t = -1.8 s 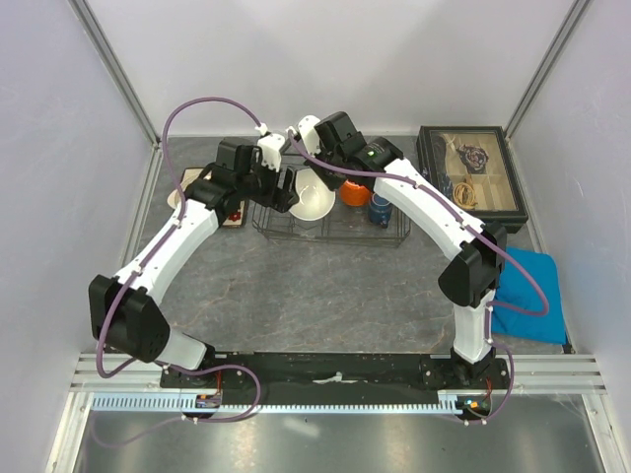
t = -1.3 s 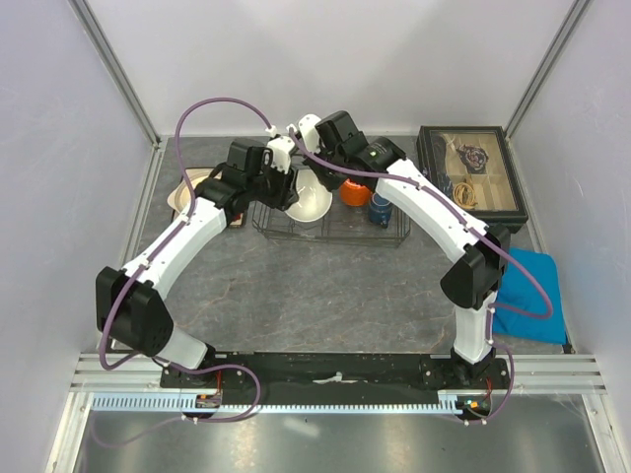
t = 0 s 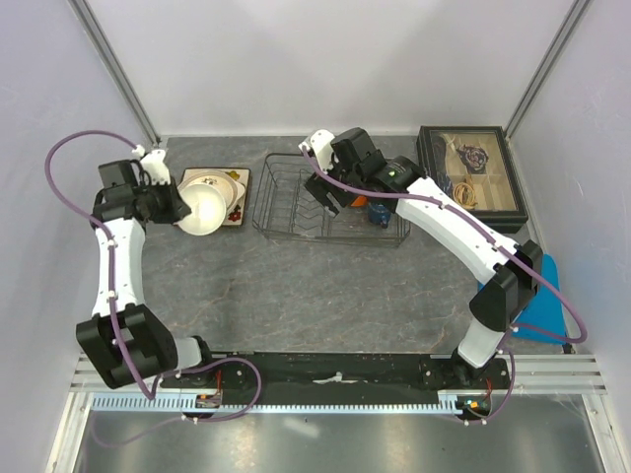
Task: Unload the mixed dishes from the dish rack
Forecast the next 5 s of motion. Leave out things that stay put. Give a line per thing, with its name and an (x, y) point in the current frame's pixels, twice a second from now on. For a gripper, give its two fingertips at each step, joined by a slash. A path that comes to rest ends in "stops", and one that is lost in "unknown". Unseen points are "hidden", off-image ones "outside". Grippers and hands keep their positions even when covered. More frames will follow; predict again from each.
white bowl: (200, 209) (185, 230) (180, 242) (175, 251) stops
dark blue mug: (381, 210) (381, 210) (381, 210) (381, 210) (381, 210) (381, 210) (381, 210) (381, 210) (381, 210) (378, 206) (361, 187)
robot's left gripper: (187, 210)/(189, 209) (174, 246)/(175, 245) (173, 256)/(174, 256) (164, 259)/(166, 259) (160, 259)/(168, 257) (152, 255)/(174, 250) (145, 236)/(170, 233) (147, 235)/(172, 232) (147, 234)/(172, 232) (156, 232)/(179, 231) (207, 208)/(226, 223)
robot's right gripper: (323, 204)/(344, 181) (326, 210)/(347, 186) (328, 210)/(348, 187) (330, 212)/(350, 188) (340, 203)/(361, 180) (357, 198)/(377, 172) (371, 200)/(391, 176) (375, 210)/(396, 190) (375, 217)/(393, 201) (374, 215)/(389, 201) (360, 189)/(375, 176)

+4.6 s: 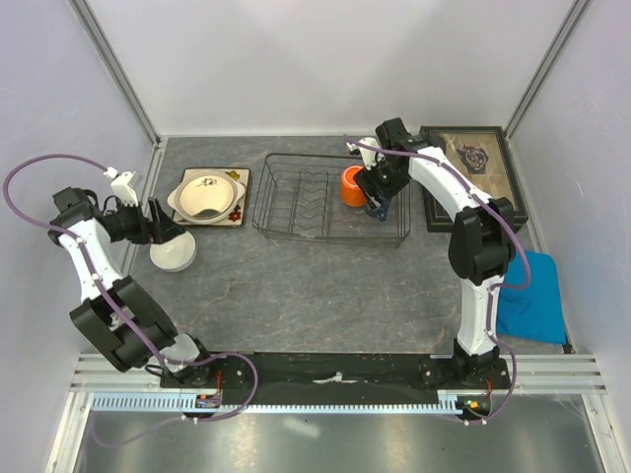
dark blue mug: (377, 204) (355, 182) (337, 178) (324, 176) (319, 178) (319, 180) (318, 185) (303, 190) (263, 206) (228, 231) (222, 241)
robot's left gripper: (164, 227)/(185, 229) (224, 204)/(241, 221) (267, 182)/(284, 200) (290, 173)/(307, 188) (304, 169)/(316, 182) (316, 174)/(317, 175) (311, 178)/(312, 180) (297, 184)/(299, 185) (249, 200)/(251, 202) (217, 225)/(220, 226) (213, 234)/(215, 235)
robot's right gripper: (372, 209)/(388, 195) (353, 187)/(366, 174) (334, 185)/(338, 175) (323, 182)/(324, 173) (320, 186)/(319, 177) (320, 189)/(317, 181) (320, 197)/(316, 188) (327, 190)/(330, 179) (336, 194)/(349, 179) (340, 198)/(353, 182) (340, 198)/(354, 182)

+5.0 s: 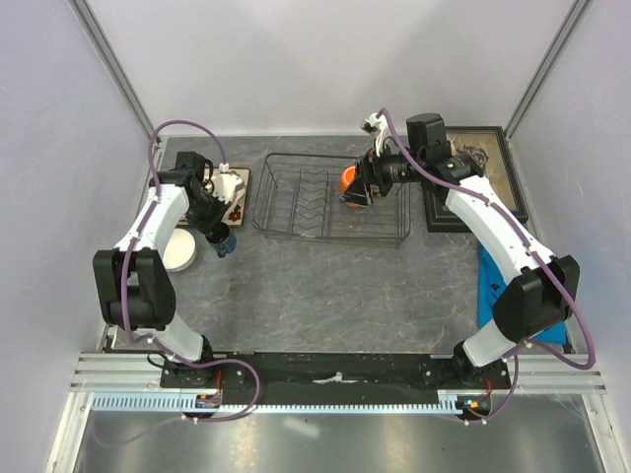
robot's left gripper: (213, 234)/(215, 235) (214, 238)/(217, 240) (215, 242)/(218, 243) (211, 240)/(222, 248) (201, 218)/(224, 233) (200, 205)/(224, 221) (202, 205)/(225, 221) (204, 207)/(227, 222) stops
robot's right gripper: (340, 198)/(354, 182) (340, 200)/(354, 184) (340, 200)/(354, 184) (343, 198)/(359, 182) (354, 191)/(372, 171) (372, 201)/(386, 177) (376, 200)/(388, 177) (373, 204)/(382, 182) (368, 210)/(374, 194) (366, 213)/(371, 197) (366, 204)/(369, 196)

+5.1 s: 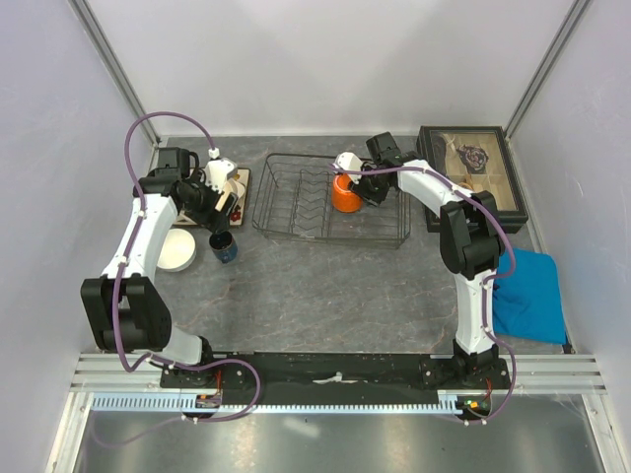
orange mug: (346, 193) (345, 191) (344, 190) (347, 190) (340, 176) (325, 158) (320, 144) (310, 152) (306, 155) (305, 156) (302, 159)
robot's left gripper: (206, 211)/(229, 226) (207, 211)/(229, 227) (207, 213)/(230, 228) (209, 213)/(231, 228) (224, 193)/(245, 207) (251, 178)/(271, 193) (263, 157)/(282, 169) (282, 148)/(300, 158) (294, 147)/(304, 155) (305, 152)/(305, 153) (302, 158)/(302, 158)
robot's right gripper: (366, 204)/(369, 197) (366, 202)/(368, 196) (365, 201)/(366, 198) (367, 204)/(369, 201) (361, 195)/(363, 192) (334, 180)/(336, 178) (324, 174)/(325, 173) (316, 184)/(315, 183) (311, 189)/(310, 188) (308, 191)/(308, 189) (310, 200)/(306, 194)

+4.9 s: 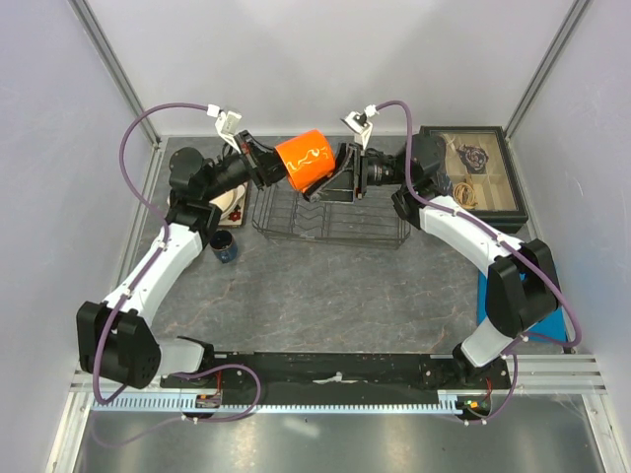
orange mug: (306, 161) (278, 150) (225, 185) (192, 240) (181, 281) (175, 287) (169, 292) (167, 294) stops
robot's left gripper: (303, 158)/(303, 158) (274, 149)/(275, 150) (202, 161)/(203, 161) (178, 243)/(179, 244) (168, 279)/(169, 280) (155, 287)/(156, 288) (149, 291)/(150, 291) (150, 291)/(151, 291) (148, 289)/(152, 291) (138, 281)/(155, 290) (131, 245)/(158, 260)
robot's right gripper: (310, 199)/(306, 194) (312, 210)/(309, 199) (317, 213)/(319, 195) (318, 215)/(324, 196) (319, 214)/(325, 195) (319, 215)/(326, 195) (319, 215)/(326, 196) (319, 216)/(327, 196) (319, 215)/(327, 195) (320, 215)/(328, 194) (326, 206)/(342, 184)

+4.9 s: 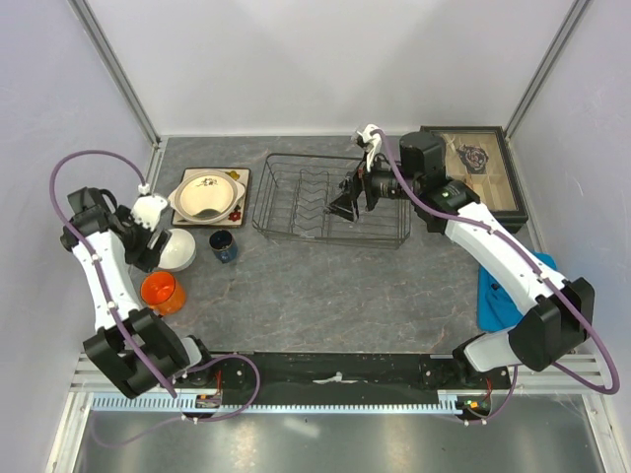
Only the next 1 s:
robot's left gripper: (130, 248)/(158, 263) (149, 205)/(179, 213) (186, 165)/(216, 174)
robot's right gripper: (325, 208)/(340, 186) (351, 172)/(381, 153) (383, 150)/(421, 138)

